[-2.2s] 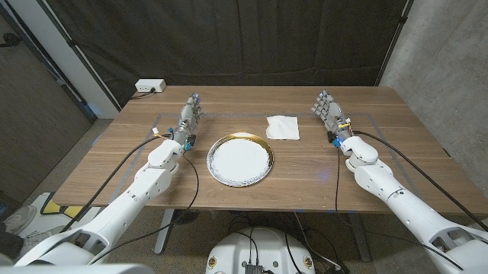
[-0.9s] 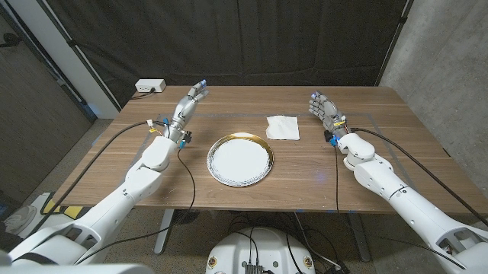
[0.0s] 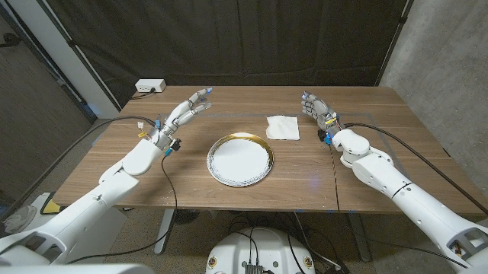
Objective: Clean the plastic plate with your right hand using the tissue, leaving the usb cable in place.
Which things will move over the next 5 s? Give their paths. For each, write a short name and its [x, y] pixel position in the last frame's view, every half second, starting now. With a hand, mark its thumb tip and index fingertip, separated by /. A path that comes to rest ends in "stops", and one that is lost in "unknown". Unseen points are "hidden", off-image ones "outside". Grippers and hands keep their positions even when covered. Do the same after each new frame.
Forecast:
left robot hand: [210, 104]/[210, 89] [213, 113]/[216, 100] [217, 120]/[221, 109] [218, 126]/[222, 117] [218, 132]/[221, 125] [219, 138]/[222, 130] [219, 142]/[224, 134] [220, 145]/[225, 137] stops
right robot hand: [303, 111]/[303, 96] [297, 113]/[296, 98] [292, 115]/[290, 101] [291, 116]/[286, 104] [290, 116]/[283, 107] [288, 118]/[282, 110] [286, 120]/[281, 112] [284, 122]/[279, 113] [283, 123]/[278, 116] [281, 125]/[278, 117] [280, 126]/[278, 119]

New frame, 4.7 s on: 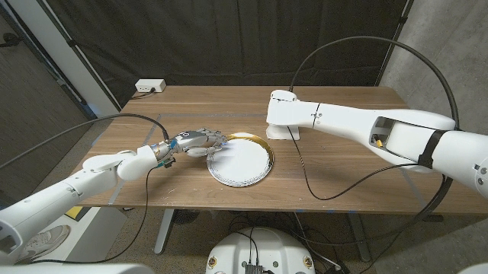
white paper tissue: [283, 128] [283, 128] [283, 128] [283, 128] [283, 128] [284, 128] hidden hidden hidden [272, 121] [270, 124]
left robot hand: [221, 148]/[227, 140] [221, 148]/[227, 140] [221, 148]/[227, 140] [221, 148]/[227, 140] [221, 146]/[228, 140] [222, 145]/[229, 140] [223, 147]/[229, 143] [224, 149]/[230, 146] [223, 154]/[230, 150] [223, 157]/[231, 153] [225, 158]/[233, 152]
right robot hand: [281, 126]/[278, 118] [279, 127]/[278, 119] [278, 128]/[279, 120] [276, 128]/[280, 122] [275, 129]/[282, 124] [277, 130]/[283, 126] [277, 129]/[282, 126] [277, 128]/[281, 125] [273, 124]/[278, 121] [271, 123]/[275, 120] [269, 126]/[274, 122]

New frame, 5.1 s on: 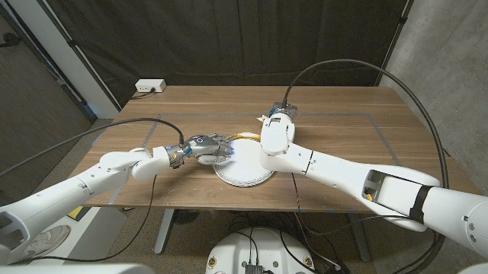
white paper tissue: [270, 125] [269, 126] [265, 129] [264, 134] [264, 139] [264, 142] [265, 147] [260, 153] [259, 155] [263, 152] [266, 144]
left robot hand: [226, 158]/[233, 152] [232, 158]/[236, 149] [234, 155]/[237, 147] [235, 154]/[238, 146] [236, 154]/[238, 146] [236, 154]/[239, 145] [239, 154]/[241, 145] [241, 154]/[242, 145] stops
right robot hand: [269, 126]/[274, 123] [268, 127]/[273, 123] [265, 131]/[269, 127] [264, 136]/[268, 132] [263, 140]/[268, 136] [264, 143]/[268, 139] [265, 148]/[269, 144] [261, 153]/[265, 149] [260, 155]/[264, 151] [263, 152]/[268, 149] [266, 145]/[271, 141]

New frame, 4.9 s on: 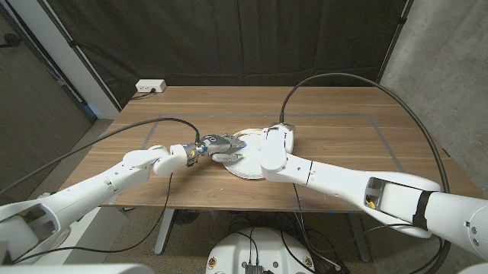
white paper tissue: [267, 146] [264, 137] [250, 130] [249, 134] [254, 138] [259, 142] [266, 145] [267, 148] [267, 149] [273, 139] [282, 121]
right robot hand: [267, 147]/[271, 143] [264, 138]/[268, 134] [251, 132]/[255, 128] [249, 135]/[252, 131] [255, 138]/[258, 134] [261, 142]/[265, 138] [268, 145]/[271, 141] [268, 148]/[272, 145] [268, 149]/[272, 145] [274, 140]/[278, 136] [282, 122]/[287, 117]

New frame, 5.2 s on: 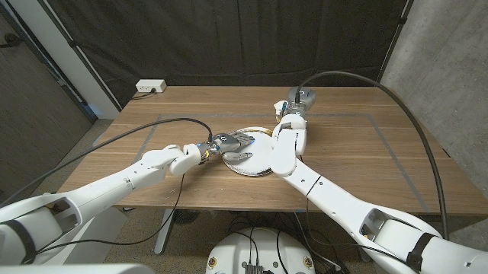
white plastic plate with gold rim: [252, 151] [248, 156] [242, 146] stops
white paper tissue: [286, 111] [291, 107] [294, 109] [297, 112] [301, 115] [304, 118] hidden hidden [307, 132] stops
left robot hand: [252, 155]/[255, 141] [252, 151]/[254, 145] [248, 128]/[252, 120] [238, 115]/[242, 104] [228, 102]/[231, 88] [225, 99]/[227, 84] [222, 98]/[223, 82] [218, 97]/[217, 80] [211, 97]/[209, 79] [206, 98]/[203, 79] [202, 100]/[196, 81]
right robot hand: [286, 112]/[291, 107] [291, 108]/[295, 104] [294, 110]/[298, 105] [297, 112]/[302, 108] [300, 115]/[305, 111] [304, 119]/[309, 114] [304, 121]/[310, 115] [302, 121]/[305, 114] [301, 117]/[296, 107] [301, 112]/[297, 93] [297, 112]/[295, 94]

